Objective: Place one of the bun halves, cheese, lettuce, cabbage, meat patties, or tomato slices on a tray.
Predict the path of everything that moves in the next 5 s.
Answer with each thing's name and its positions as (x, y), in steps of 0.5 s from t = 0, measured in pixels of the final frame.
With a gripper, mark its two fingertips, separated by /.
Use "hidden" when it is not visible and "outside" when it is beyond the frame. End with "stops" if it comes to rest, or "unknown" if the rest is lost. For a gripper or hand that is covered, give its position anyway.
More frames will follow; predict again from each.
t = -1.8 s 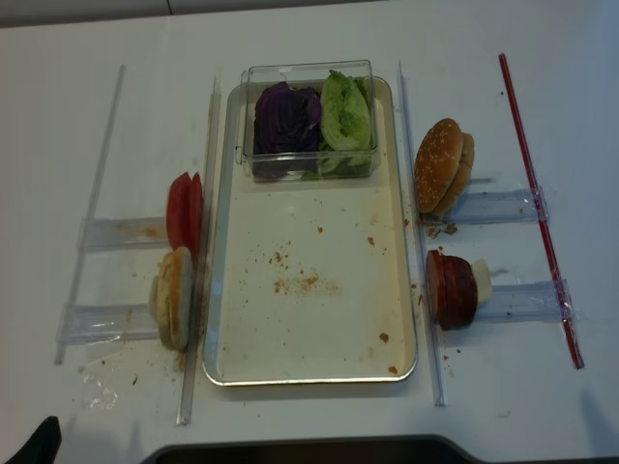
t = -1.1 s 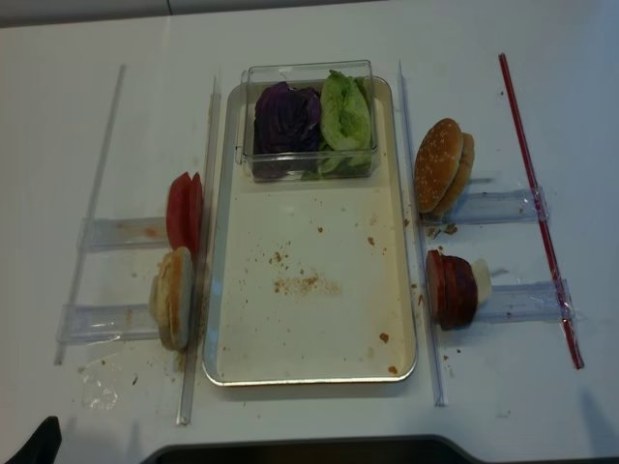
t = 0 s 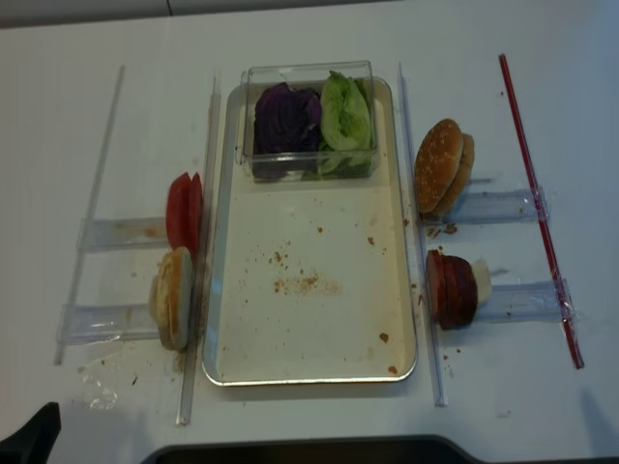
plain bun half: (178, 298) (178, 298) (178, 298) (178, 298) (178, 298) (178, 298) (178, 298) (178, 298) (178, 298) (178, 296) (180, 282)
black gripper: (57, 404)/(50, 404) (79, 372)/(73, 382) (118, 329)/(100, 374) (171, 313)/(131, 336) (183, 302)/(148, 317) (196, 290)/(166, 298) (197, 286)/(170, 291) (194, 285)/(169, 290) (188, 286)/(170, 289) (185, 284)/(170, 286) (186, 267)/(171, 270)

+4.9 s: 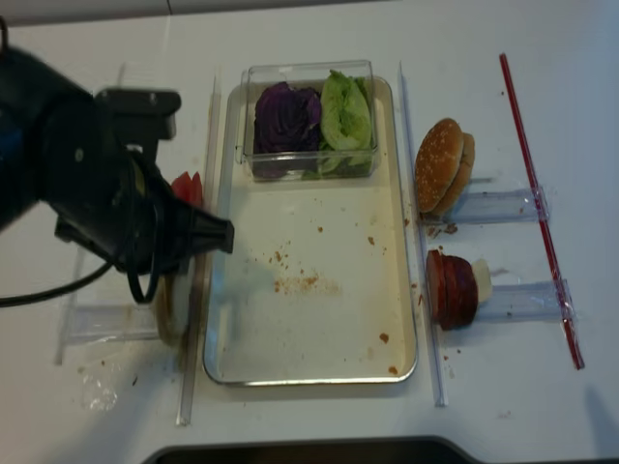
plain bun half: (178, 286) (188, 262) (228, 231) (275, 201) (298, 235) (305, 248) (306, 250) (312, 263) (316, 265) stops
black gripper: (185, 271)/(170, 274) (190, 247)/(174, 249) (224, 214)/(207, 220) (263, 181)/(247, 193) (286, 210)/(269, 223) (293, 224)/(276, 236) (295, 228)/(278, 242) (297, 244)/(282, 256) (302, 245)/(284, 258) (310, 240)/(279, 262) (302, 229)/(270, 250)

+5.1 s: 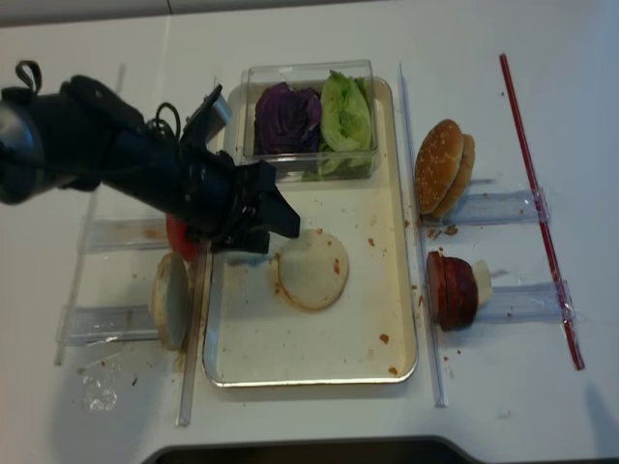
black gripper: (299, 226)/(268, 246) (273, 189)/(237, 197) (214, 167)/(193, 195) (162, 153)/(147, 192) (99, 180)/(86, 217) (51, 281)/(46, 313) (47, 372)/(46, 417) (40, 401)/(36, 414) (39, 415)/(33, 416) stops

